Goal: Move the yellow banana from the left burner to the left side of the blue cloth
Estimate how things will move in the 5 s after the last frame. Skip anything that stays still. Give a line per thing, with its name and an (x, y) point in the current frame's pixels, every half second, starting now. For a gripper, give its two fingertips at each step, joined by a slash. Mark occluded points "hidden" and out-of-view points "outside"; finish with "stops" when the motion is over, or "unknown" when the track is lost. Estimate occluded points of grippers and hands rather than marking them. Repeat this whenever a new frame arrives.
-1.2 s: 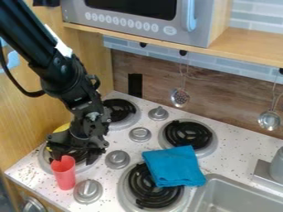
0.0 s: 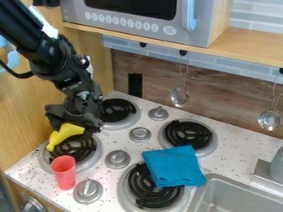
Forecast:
yellow banana: (65, 133) (65, 133) (63, 133) (62, 133) (60, 129) (57, 122) (82, 121) (110, 126) (129, 141) (135, 147) (137, 148)
black robot gripper: (56, 130)/(87, 138) (59, 122)/(78, 133) (57, 125)/(71, 134) (57, 127)/(71, 136) (55, 122)/(69, 131) (53, 116)/(67, 124) (76, 115)/(91, 124) (104, 120)/(119, 129) (124, 135)/(138, 144) (128, 140)/(144, 150) (116, 123)/(134, 137)

